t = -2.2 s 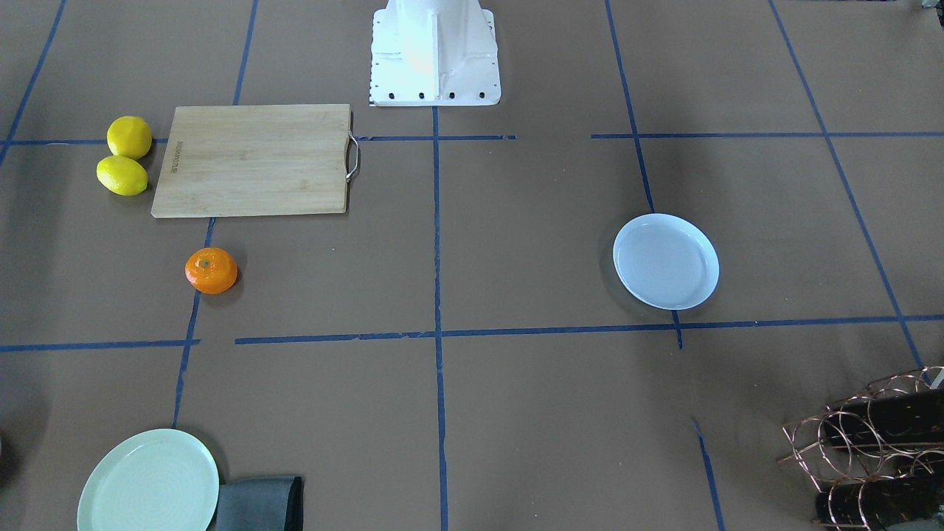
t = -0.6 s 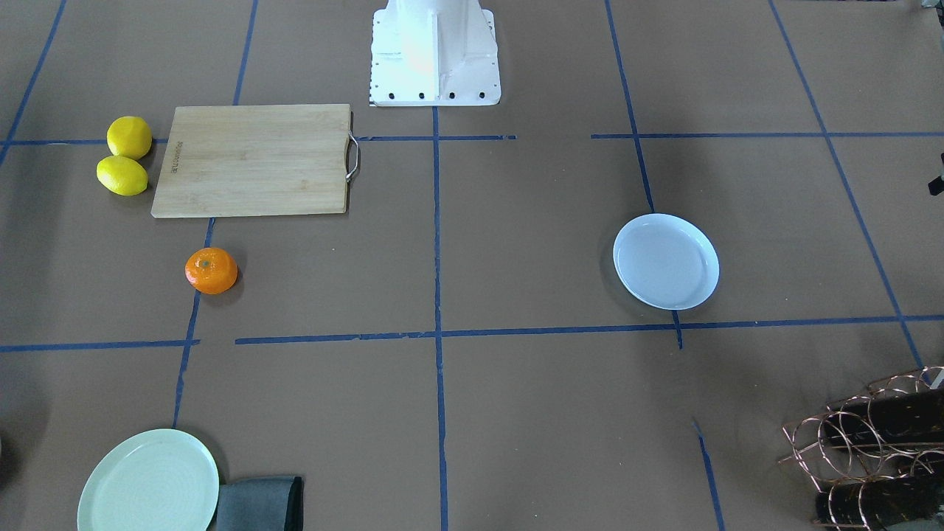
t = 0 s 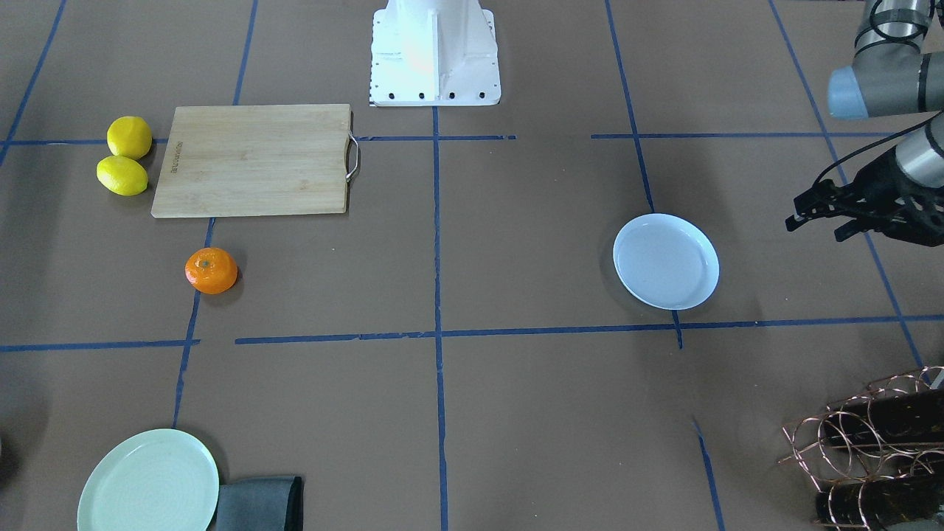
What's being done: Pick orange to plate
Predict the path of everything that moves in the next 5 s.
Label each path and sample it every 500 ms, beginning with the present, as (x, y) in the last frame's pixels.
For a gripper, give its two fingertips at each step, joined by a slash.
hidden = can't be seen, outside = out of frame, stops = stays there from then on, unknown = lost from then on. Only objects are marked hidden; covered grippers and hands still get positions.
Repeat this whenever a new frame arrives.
pale blue plate: (665, 261) (665, 261) (665, 261) (665, 261) (665, 261) (641, 258) (560, 252) (466, 247) (437, 246) stops
robot's left gripper: (835, 237)/(789, 227) (774, 260)/(728, 255) (751, 268)/(709, 263) (734, 270)/(701, 265) (721, 268)/(699, 264) (698, 262)/(697, 261) (600, 254)/(599, 254) (497, 243)/(496, 243) (485, 242)/(483, 242) (482, 239)/(469, 238) (491, 236)/(457, 231)
robot's right gripper: outside outside outside outside outside outside outside outside outside outside (99, 253)/(46, 265)

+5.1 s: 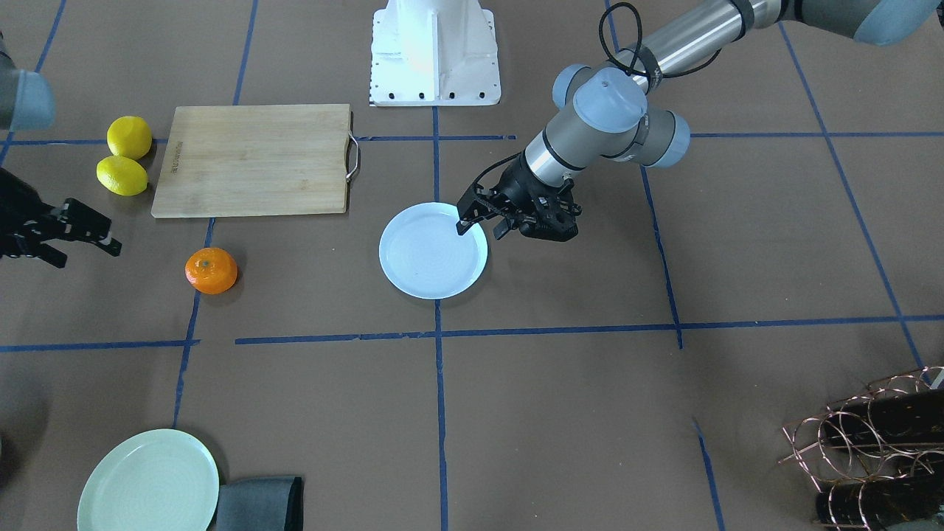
orange: (211, 270) (211, 270) (211, 270) (211, 270) (211, 270) (211, 270) (218, 278) (297, 255) (383, 229) (417, 225) (421, 233)
robot's left gripper: (492, 237)/(458, 232) (494, 237)/(460, 232) (495, 240)/(461, 235) (496, 240)/(462, 235) (496, 240)/(462, 236) (496, 241)/(462, 236) (495, 242)/(461, 237) (498, 233)/(463, 227) (554, 221)/(521, 213) (573, 220)/(539, 212) (574, 219)/(540, 211)
robot's right gripper: (129, 254)/(77, 265) (212, 258)/(161, 266) (234, 255)/(184, 262) (244, 259)/(193, 264) (238, 269)/(186, 272) (239, 273)/(190, 276) (243, 281)/(201, 284) (303, 276)/(260, 281) (410, 232)/(370, 237) (453, 232)/(413, 236) (452, 245)/(412, 248)

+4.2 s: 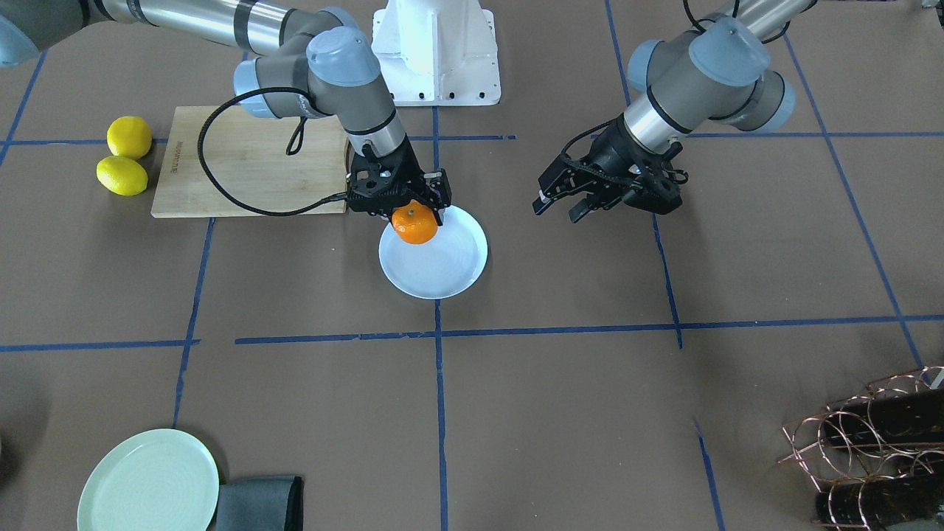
orange: (415, 221) (419, 229) (424, 236) (428, 243) stops
robot's left gripper: (568, 219)/(534, 211) (574, 219)/(540, 212) (574, 218)/(540, 211) (574, 218)/(540, 211) (575, 216)/(541, 208) (631, 226)/(595, 213) (773, 244)/(732, 224) outside/(915, 225) outside outside outside
robot's right gripper: (439, 225)/(400, 230) (453, 239)/(414, 243) (450, 249)/(411, 251) (453, 245)/(410, 248) (453, 238)/(403, 243) (365, 210)/(312, 219) (160, 230)/(100, 245) outside outside outside outside

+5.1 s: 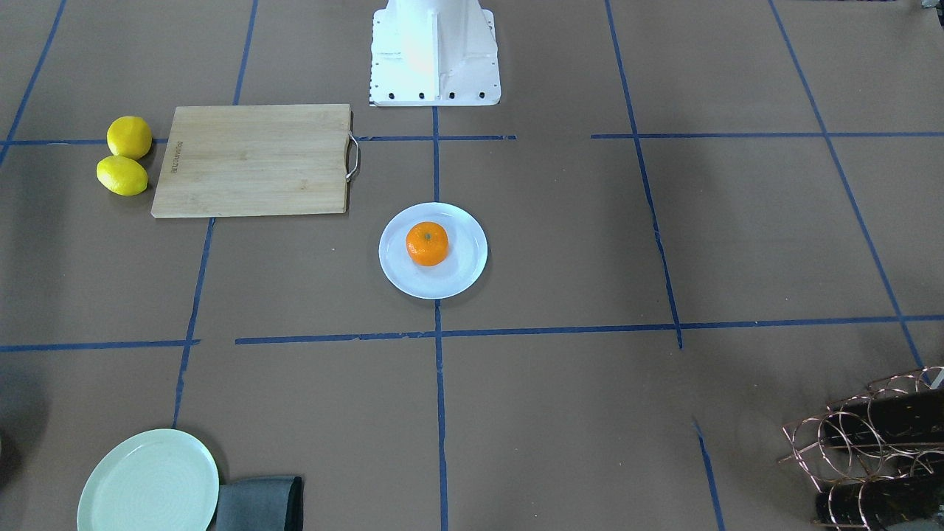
robot's left gripper: outside outside outside outside outside outside outside outside outside outside outside/(934, 230)

